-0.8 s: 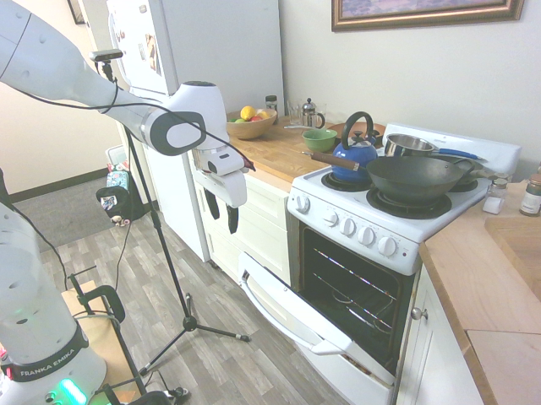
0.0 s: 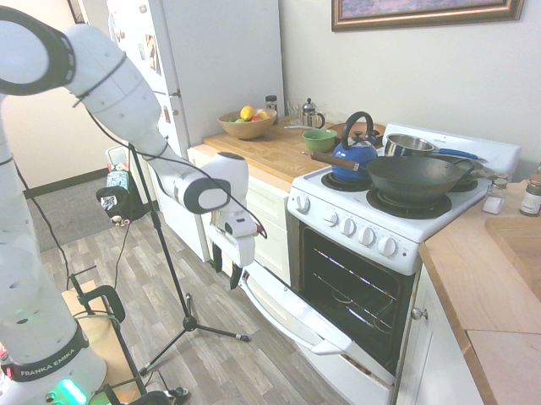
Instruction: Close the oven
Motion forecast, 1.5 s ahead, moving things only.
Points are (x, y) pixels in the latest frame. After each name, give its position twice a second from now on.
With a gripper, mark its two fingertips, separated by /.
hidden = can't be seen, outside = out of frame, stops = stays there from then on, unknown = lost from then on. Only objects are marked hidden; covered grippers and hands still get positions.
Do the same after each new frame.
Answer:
gripper: (234, 285)/(220, 270) (248, 302)/(235, 286) (257, 311)/(243, 295) (264, 305)/(250, 290)

